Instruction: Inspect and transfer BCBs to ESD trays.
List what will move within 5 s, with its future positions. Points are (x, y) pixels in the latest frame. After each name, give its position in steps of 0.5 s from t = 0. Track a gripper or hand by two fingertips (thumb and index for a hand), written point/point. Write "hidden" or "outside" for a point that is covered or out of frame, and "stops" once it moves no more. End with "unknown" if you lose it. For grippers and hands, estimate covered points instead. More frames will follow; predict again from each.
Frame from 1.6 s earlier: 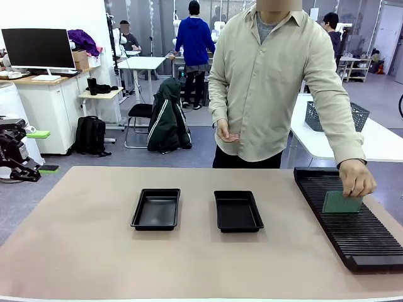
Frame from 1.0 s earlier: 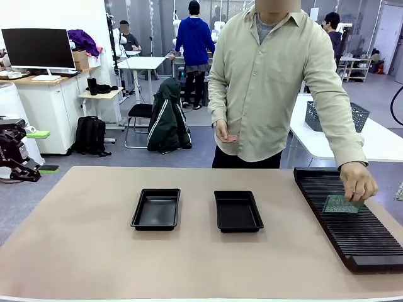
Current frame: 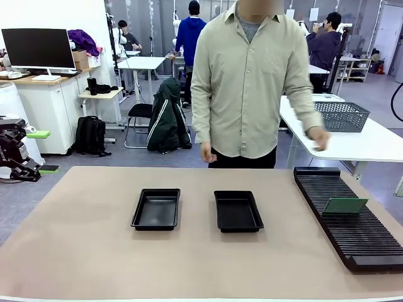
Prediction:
green perforated circuit board: (402, 189) (402, 188) (402, 184) (350, 165) (285, 160) (238, 164) (191, 167) (175, 179) (161, 189) (158, 194) (155, 198)
hand on the left: (212, 159)/(216, 159) (218, 163)/(218, 164) (224, 166)/(220, 169) (253, 157)/(249, 162) (302, 116)/(301, 120) outside outside outside outside outside outside
hand on the right: (315, 148)/(323, 150) (294, 143)/(299, 145) (277, 138)/(278, 140) outside outside outside outside outside outside outside outside
robot's right gripper: outside outside outside (359, 161)/(359, 161) (292, 156)/(291, 155) (230, 152)/(230, 152) (194, 164)/(194, 164) (178, 179)/(178, 179) (165, 186)/(165, 186) (160, 190)/(159, 190) (159, 193)/(159, 193)

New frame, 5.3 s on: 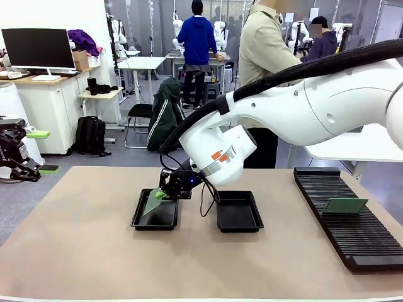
green perforated circuit board: (153, 201) (151, 201) (152, 205) (152, 206) (153, 208) (157, 211) stops
hand on the left: outside (315, 65)/(320, 67) (328, 64)/(334, 66) (330, 65)/(337, 65) (323, 69)/(329, 70) (315, 74)/(322, 75) outside outside outside outside outside
robot's right gripper: (158, 195)/(158, 195) (156, 196)/(156, 195) (157, 199)/(157, 199) (157, 199)/(156, 199) (161, 204)/(153, 198) (169, 209)/(150, 197) (174, 206)/(150, 197) (174, 200)/(148, 193) (183, 195)/(155, 189) (188, 192)/(160, 188) (187, 193)/(159, 188)

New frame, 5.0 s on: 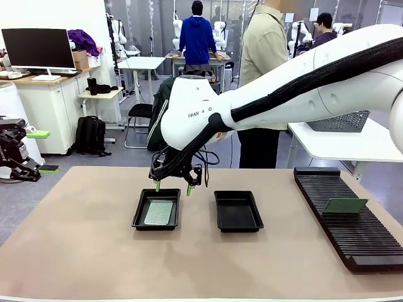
robot's left gripper: (49, 137)/(58, 168) (49, 137)/(58, 168) (49, 137)/(58, 168) (72, 135)/(71, 163) (99, 143)/(85, 164) (127, 161)/(103, 173) (140, 174)/(113, 181) (151, 185)/(124, 189) (153, 191)/(126, 193) (155, 196)/(129, 197) (153, 200)/(128, 200)
robot's right gripper: (187, 193)/(159, 188) (187, 193)/(159, 188) (187, 193)/(159, 188) (187, 184)/(159, 176) (196, 180)/(169, 166) (197, 173)/(174, 154) (200, 171)/(180, 150) (207, 173)/(189, 151) (216, 176)/(198, 155) stops

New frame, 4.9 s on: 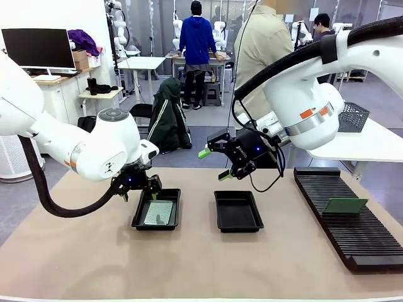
green perforated circuit board: (159, 213) (159, 213) (159, 213) (158, 213) (158, 213) (157, 213) (156, 213) (154, 212) (147, 212) (133, 209) (115, 206)
black plastic tray: (157, 209) (157, 209) (157, 209) (157, 209) (156, 209) (156, 209) (155, 209) (153, 209) (146, 208) (129, 204) (109, 202)
hand on the left: outside outside (352, 82)/(348, 91) outside outside outside outside outside outside (325, 77)/(327, 81) (329, 77)/(332, 79)
robot's left gripper: (153, 199)/(128, 199) (153, 203)/(130, 204) (150, 204)/(131, 205) (147, 205)/(135, 206) (142, 207)/(138, 207) (140, 207)/(139, 207) (139, 207)/(138, 207) (139, 207)/(138, 207) (130, 204)/(129, 204) (115, 199)/(115, 199) (91, 196)/(90, 196)

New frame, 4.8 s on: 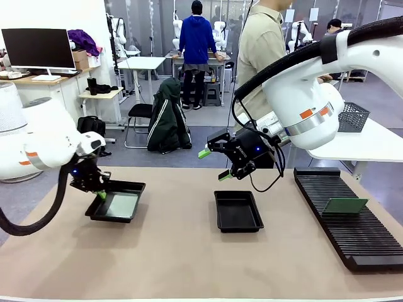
green perforated circuit board: (122, 205) (104, 206) (85, 208) (76, 211) stops
black plastic tray: (117, 201) (98, 203) (79, 204) (69, 207) stops
robot's left gripper: (103, 197)/(102, 197) (72, 196)/(72, 197) (55, 199)/(54, 199) (56, 203)/(56, 203) (58, 206)/(57, 206) (59, 206)/(58, 207) (68, 202)/(48, 206) (68, 197)/(48, 201) (64, 188)/(39, 192) (60, 178)/(35, 181) (60, 178)/(35, 181)

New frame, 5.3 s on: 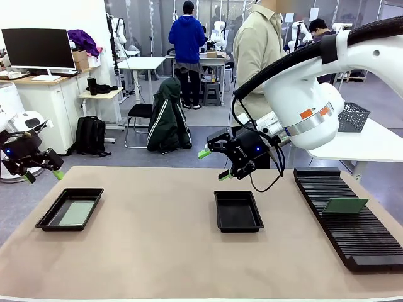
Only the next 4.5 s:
hand on the left: outside outside outside outside (274, 142)/(270, 146) (273, 151)/(269, 155) (276, 152)/(273, 156) stops
robot's right gripper: (218, 177)/(200, 156) (218, 177)/(200, 156) (218, 177)/(200, 156) (245, 163)/(225, 144) (303, 145)/(279, 129) (354, 129)/(331, 124) (379, 120)/(371, 129) (392, 115)/outside (395, 114)/outside (396, 113)/outside

